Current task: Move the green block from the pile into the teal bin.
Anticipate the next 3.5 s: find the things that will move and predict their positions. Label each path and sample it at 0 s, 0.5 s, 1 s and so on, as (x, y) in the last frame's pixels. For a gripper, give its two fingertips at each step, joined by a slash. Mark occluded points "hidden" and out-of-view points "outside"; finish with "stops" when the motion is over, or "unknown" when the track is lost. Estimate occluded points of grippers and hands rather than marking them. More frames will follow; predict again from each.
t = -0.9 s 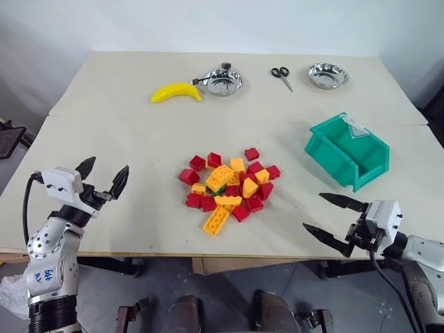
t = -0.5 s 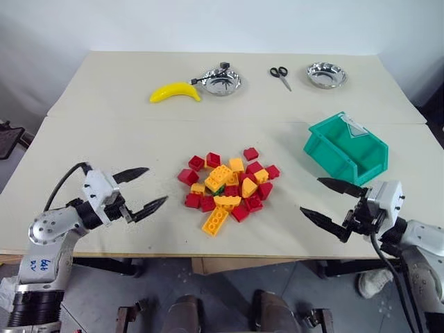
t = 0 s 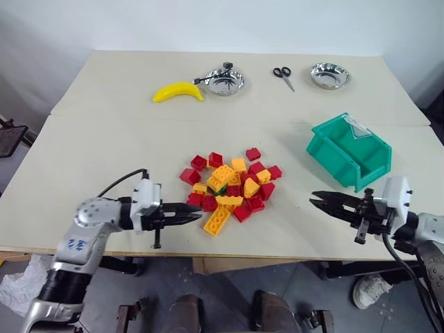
green block: (217, 186) (217, 186) (216, 185) (214, 184) (211, 183) (218, 174) (242, 152) (266, 130)
wide yellow brick: (221, 178) (223, 169) (217, 158) (214, 158) (211, 159) stops
red block: (216, 160) (214, 159) (207, 146) (204, 146) (201, 146) stops
small yellow block: (200, 189) (201, 186) (203, 180) (200, 179) (197, 178) (194, 178) stops
small yellow block: (212, 165) (212, 164) (211, 148) (208, 148) (205, 148) stops
left gripper: (201, 210)/(203, 215) (228, 178)/(228, 181) (221, 172)/(220, 174) (200, 182)/(203, 197) (178, 193)/(185, 220) (173, 191)/(183, 223) (178, 180)/(190, 212) (182, 169)/(198, 200)
right gripper: (312, 193)/(309, 200) (334, 193)/(317, 224) (327, 192)/(309, 223) (281, 186)/(265, 211) (235, 180)/(220, 198) (222, 168)/(210, 183) (247, 147)/(236, 159) (273, 125)/(262, 136)

